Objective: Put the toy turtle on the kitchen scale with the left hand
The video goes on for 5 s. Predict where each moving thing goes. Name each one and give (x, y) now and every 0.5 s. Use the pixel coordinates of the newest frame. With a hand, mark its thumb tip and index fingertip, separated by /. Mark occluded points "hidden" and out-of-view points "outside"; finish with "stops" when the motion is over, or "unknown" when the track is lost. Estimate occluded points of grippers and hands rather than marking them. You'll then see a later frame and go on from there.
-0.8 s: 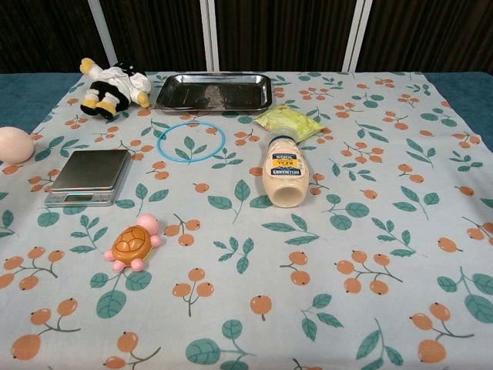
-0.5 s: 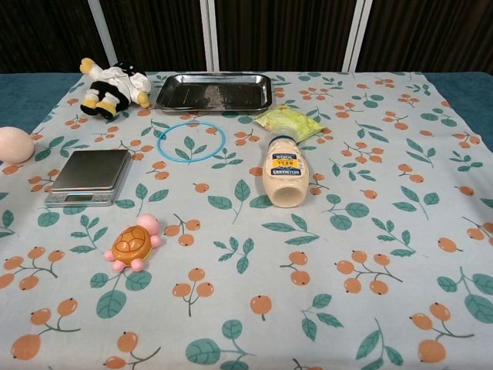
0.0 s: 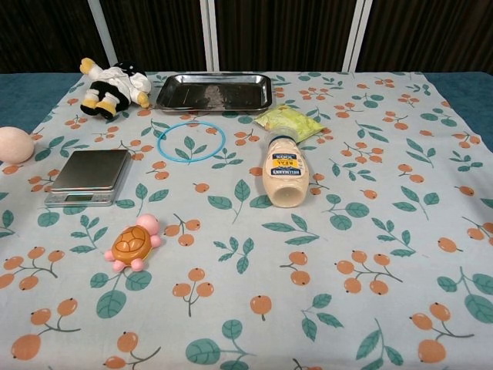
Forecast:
left robot hand: outside outside (0, 192)/(18, 160) (1, 209)/(43, 187) (3, 216)/(50, 194) (5, 218)/(55, 196) (5, 219)/(54, 197) (5, 220)/(54, 198) (6, 212)/(54, 189) (10, 197)/(57, 148) (42, 200)/(109, 120)

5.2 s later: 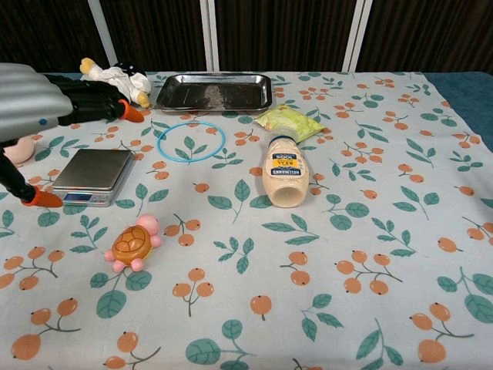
pink toy turtle with brown shell: (133, 243) (133, 243) (132, 243) (124, 234) (113, 187) (66, 138) (72, 140) (79, 148) (87, 160) stops
left robot hand: (61, 203)/(143, 119) (80, 249)/(169, 183) (101, 263)/(182, 208) (110, 253)/(166, 219) (102, 206)/(141, 177) (61, 156)/(92, 129) (69, 156)/(99, 128) (73, 165)/(106, 135) (75, 173)/(112, 138) (76, 121)/(123, 51) outside

